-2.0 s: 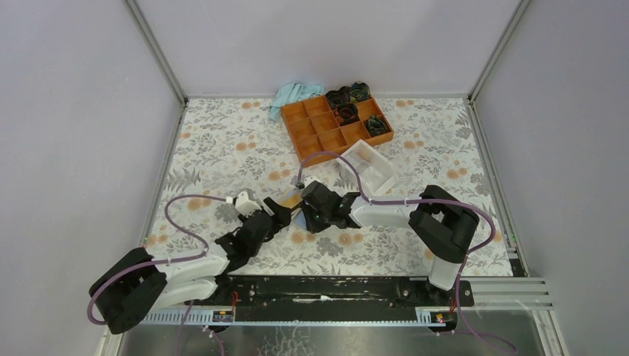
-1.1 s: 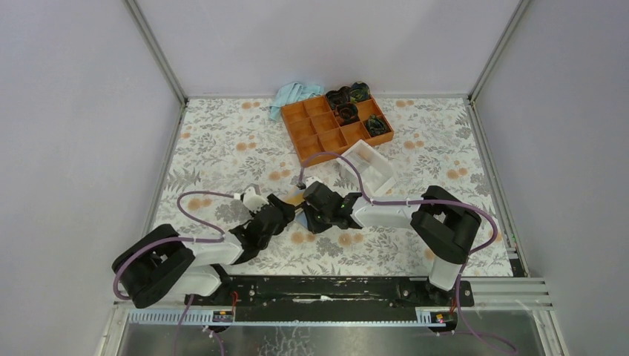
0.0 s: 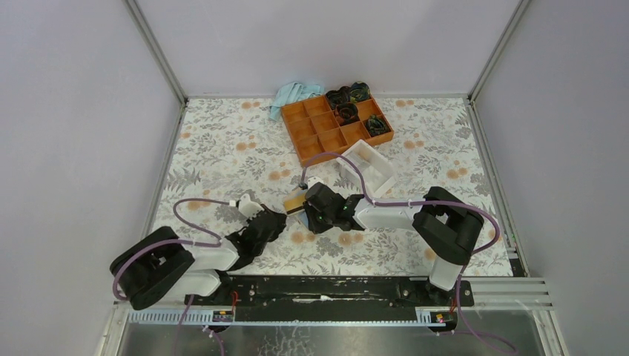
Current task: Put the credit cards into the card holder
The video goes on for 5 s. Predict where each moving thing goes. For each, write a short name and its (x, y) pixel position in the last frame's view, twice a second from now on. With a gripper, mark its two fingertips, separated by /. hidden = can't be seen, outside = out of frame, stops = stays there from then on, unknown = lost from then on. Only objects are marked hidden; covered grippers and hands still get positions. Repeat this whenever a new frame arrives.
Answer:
gold credit card with black stripe: (295, 204) (296, 204) (296, 204) (295, 203) (295, 202) (295, 202) (295, 202) (295, 202) (297, 198) (289, 182) (287, 183)
robot's left gripper: (285, 215)/(285, 215) (277, 217)/(283, 212) (277, 216)/(286, 210) (278, 214)/(288, 208) (282, 212)/(292, 205) (286, 211)/(295, 204) (292, 211)/(297, 208) (294, 207)/(295, 207) (295, 203)/(295, 203) (288, 191)/(288, 191) (285, 194)/(285, 194)
robot's right gripper: (310, 227)/(312, 226) (313, 225)/(316, 224) (306, 203)/(309, 201) (309, 203)/(312, 201) (308, 201)/(311, 200) (307, 201)/(310, 200) (307, 201)/(310, 200) (307, 201)/(310, 200) (310, 203)/(317, 201) (309, 195)/(317, 193) (303, 195)/(308, 196)

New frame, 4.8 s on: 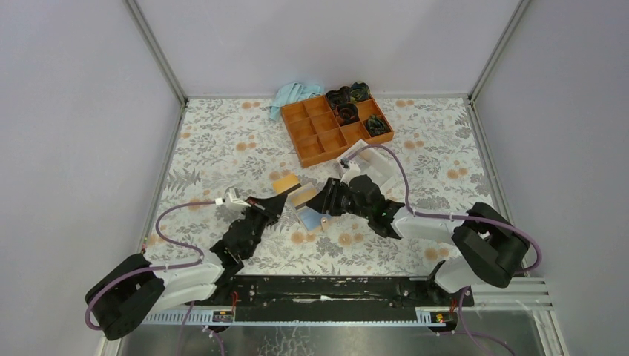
gold credit card with black stripe: (287, 184) (287, 182) (287, 182) (288, 182) (289, 182) (295, 183) (304, 193) (314, 216) (320, 231) stops
robot's left gripper: (285, 194)/(285, 194) (285, 192)/(285, 192) (286, 192)/(286, 192) (288, 193)/(288, 193) (288, 193)/(288, 193) (286, 194)/(290, 190) (284, 199)/(293, 194) (294, 205)/(302, 205) (308, 220)/(313, 221) (310, 217)/(313, 219) (312, 224)/(315, 226)
robot's right gripper: (307, 203)/(314, 203) (303, 190)/(305, 193) (300, 188)/(302, 192) (296, 185)/(298, 188) (296, 184)/(297, 185) (298, 183)/(298, 183) (312, 187)/(312, 187) (323, 215)/(323, 215) (329, 229)/(329, 229) stops

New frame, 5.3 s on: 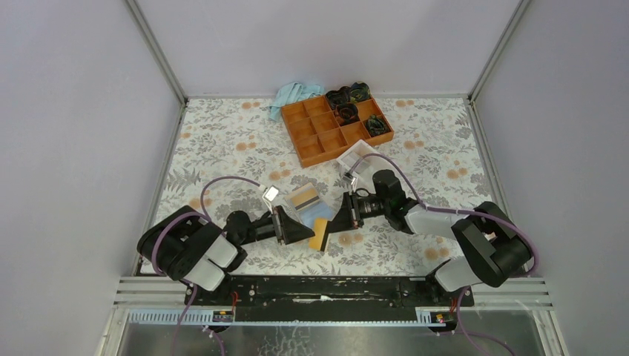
gold credit card with black stripe: (319, 234) (317, 236) (316, 237) (314, 229) (306, 213) (295, 201) (294, 205) stops
robot's left gripper: (313, 228)/(315, 230) (314, 232)/(314, 233) (314, 232)/(314, 232) (313, 226)/(313, 226) (303, 204)/(303, 204) (291, 199)/(291, 199) (291, 203)/(291, 203) stops
robot's right gripper: (327, 230)/(327, 230) (323, 232)/(323, 232) (321, 233)/(323, 233) (320, 230)/(324, 230) (324, 221)/(326, 221) (314, 229)/(314, 229) (315, 228)/(315, 228) (326, 220)/(326, 220) (330, 206)/(330, 206) (329, 200)/(329, 200) (330, 201)/(330, 201)

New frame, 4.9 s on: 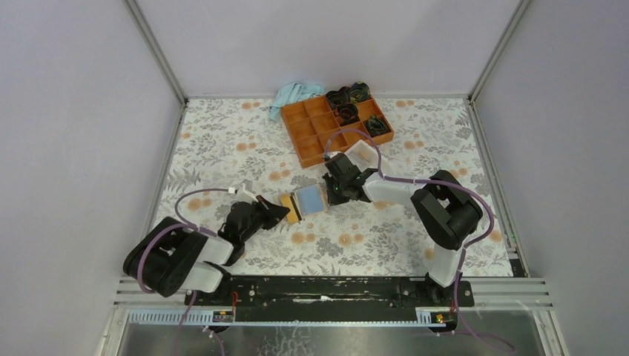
robot's left gripper: (288, 207)/(288, 207) (289, 200)/(289, 200) stops

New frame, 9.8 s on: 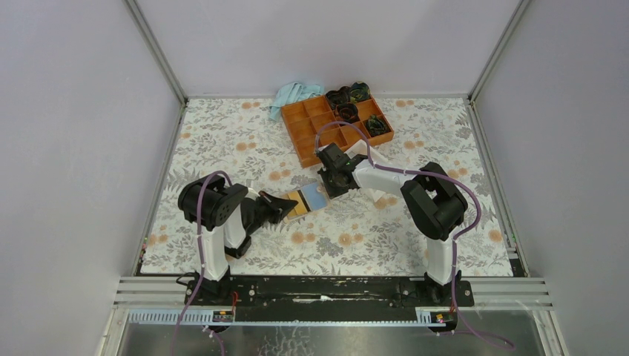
gold credit card with black stripe: (299, 204) (304, 201) (302, 202) (300, 203) (300, 204) (297, 205) (296, 205) (290, 205) (286, 206) stops
blue and beige card holder: (306, 201) (307, 200) (306, 199) (306, 199) (305, 199) (303, 199) (302, 199) (297, 200) (292, 201) stops
robot's left gripper: (295, 199)/(295, 199) (301, 196)/(301, 196) (303, 197)/(304, 195) (303, 197)/(307, 193) (305, 195)/(312, 191) (301, 196)/(311, 192) (300, 196)/(311, 192) (295, 196)/(310, 190) (291, 197)/(307, 191) (288, 198)/(305, 192) (285, 199)/(303, 193)

